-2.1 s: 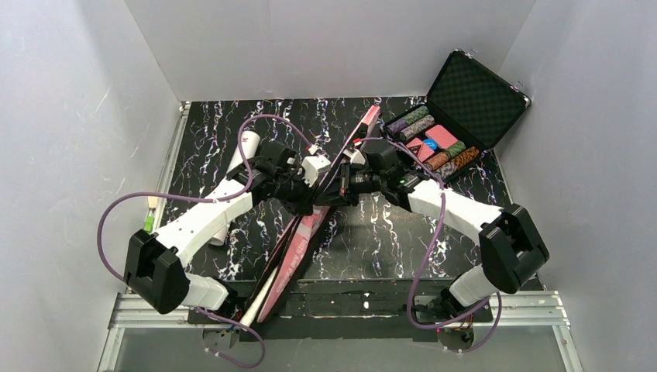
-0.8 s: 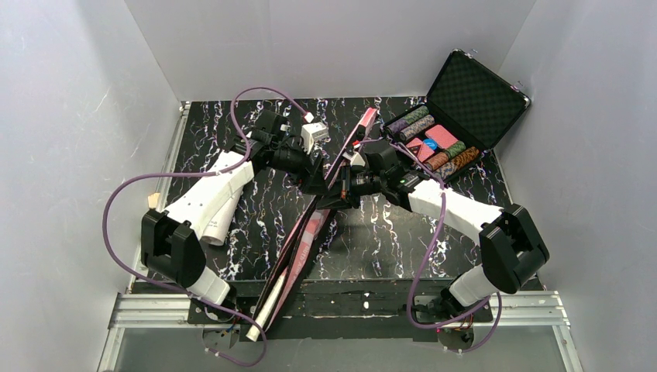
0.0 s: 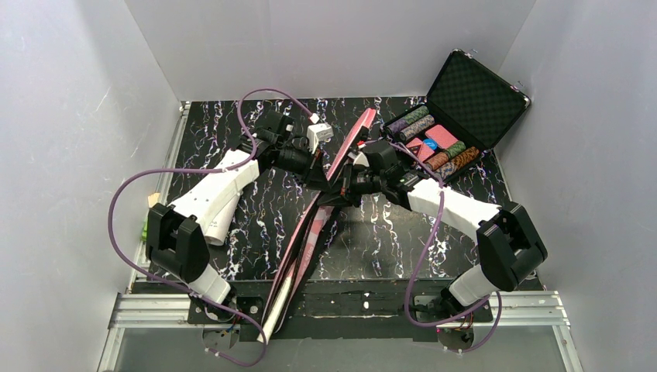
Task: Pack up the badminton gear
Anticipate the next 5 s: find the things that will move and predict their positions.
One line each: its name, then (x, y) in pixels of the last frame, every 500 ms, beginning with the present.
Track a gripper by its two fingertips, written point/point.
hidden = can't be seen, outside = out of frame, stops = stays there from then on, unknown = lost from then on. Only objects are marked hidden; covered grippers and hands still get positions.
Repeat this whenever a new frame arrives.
pink racket bag: (321, 207) (310, 214) (305, 218) (306, 218) (308, 216) (313, 196) (315, 172) (307, 181) (312, 185) stops
robot's left gripper: (330, 188)/(330, 188) (324, 151)/(325, 151) (311, 144)/(318, 147) (310, 184)/(315, 188) (314, 196)/(315, 197) (317, 184)/(318, 185) (319, 149)/(320, 149) (292, 138)/(294, 138) (284, 142)/(298, 153) (326, 184)/(320, 214) (328, 183)/(316, 216)
robot's right gripper: (318, 202)/(318, 202) (309, 201)/(309, 201) (304, 213)/(304, 213) (305, 211)/(305, 211) (305, 211)/(305, 211) (305, 205)/(305, 205) (307, 216)/(307, 216) (326, 232)/(326, 232) (344, 240)/(344, 240) stops

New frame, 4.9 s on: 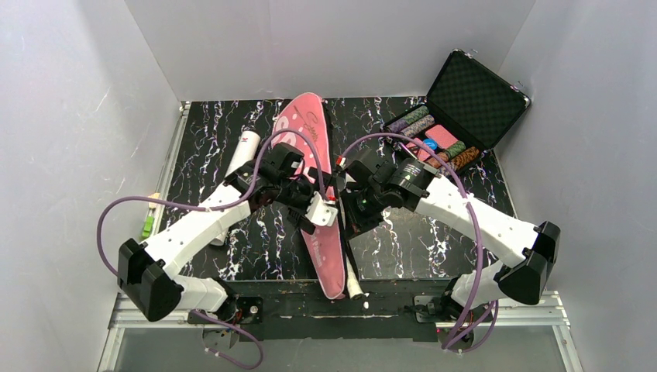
pink racket bag: (314, 183) (320, 195) (323, 203) (324, 203) (328, 200) (338, 156) (323, 159) (305, 185) (307, 184) (309, 188) (293, 187)
robot's left gripper: (331, 186)/(318, 219) (333, 202)/(321, 230) (318, 207)/(309, 234) (316, 204)/(308, 233) (319, 193)/(312, 223) (313, 169)/(314, 201) (304, 173)/(307, 205) (303, 171)/(307, 205) (309, 166)/(313, 200) (315, 187)/(315, 189) (301, 178)/(301, 181)
robot's right gripper: (346, 237)/(346, 237) (351, 247)/(351, 247) (356, 257)/(370, 258) (346, 234)/(360, 240) (351, 233)/(351, 233) (357, 201)/(357, 201) (377, 204)/(377, 204) (377, 194)/(377, 194) (372, 190)/(372, 190) (372, 188)/(374, 186) (404, 143)/(437, 136)

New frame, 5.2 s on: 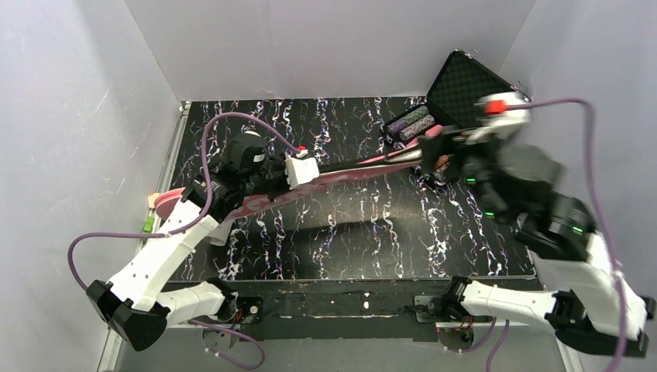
pink racket bag: (284, 187) (280, 194) (277, 197) (275, 201) (282, 206) (289, 212) (288, 215) (292, 214) (283, 218) (277, 221) (275, 221)
robot's left gripper: (299, 178)/(300, 181) (296, 179)/(297, 181) (296, 179)/(297, 182) (296, 185)/(296, 188) (317, 168)/(322, 196) (350, 164)/(356, 189) (355, 179)/(355, 182) (347, 174)/(348, 176) (329, 179)/(330, 181) (327, 183)/(327, 186) (327, 185)/(327, 187)
robot's right gripper: (417, 136)/(451, 131) (373, 164)/(396, 173) (363, 161)/(382, 181) (368, 166)/(368, 166) (371, 166)/(371, 166) (372, 167)/(372, 167) (371, 167)/(371, 167) (417, 122)/(422, 126) (452, 125)/(452, 125) (438, 128)/(438, 128) (415, 141)/(415, 141)

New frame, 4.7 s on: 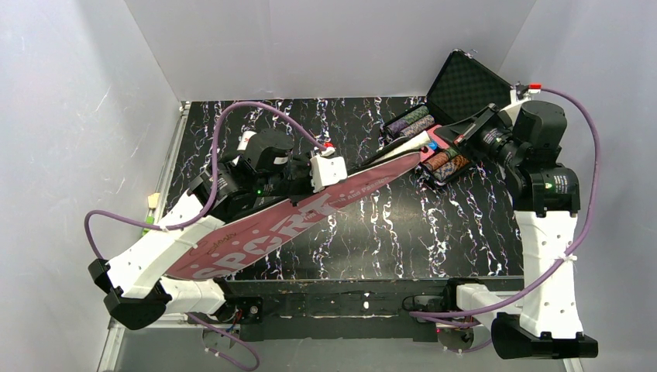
pink racket bag: (276, 221) (275, 221) (276, 228) (277, 235) (277, 241) (274, 236) stops
robot's left gripper: (327, 183)/(327, 186) (327, 185)/(327, 187) (326, 187)/(326, 189) (327, 188)/(327, 191) (331, 223)/(331, 226) (329, 226)/(328, 228) stops
robot's right gripper: (438, 129)/(438, 129) (413, 142)/(413, 142) (412, 145)/(413, 146) (388, 119)/(401, 124) (362, 179)/(373, 181) (356, 209)/(361, 211) (351, 215)/(352, 215) (352, 212)/(352, 212) (356, 204)/(359, 206) (351, 214)/(353, 214) (352, 214)/(352, 214)

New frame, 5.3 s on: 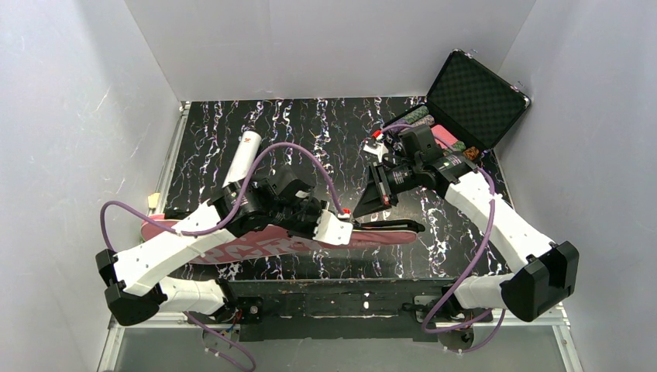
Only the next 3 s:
pink racket bag: (269, 236) (267, 236) (267, 236) (268, 235) (267, 234) (256, 235) (247, 235)
robot's left gripper: (324, 225)/(323, 228) (324, 224)/(323, 227) (323, 224)/(323, 226) (325, 221)/(324, 224) (321, 219)/(321, 221) (306, 220)/(305, 223) (298, 223)/(298, 225)
robot's right gripper: (352, 214)/(352, 214) (346, 216)/(351, 216) (351, 216)/(351, 216) (356, 211)/(356, 211) (364, 209)/(364, 209) (375, 207)/(375, 207) (384, 209)/(384, 209)

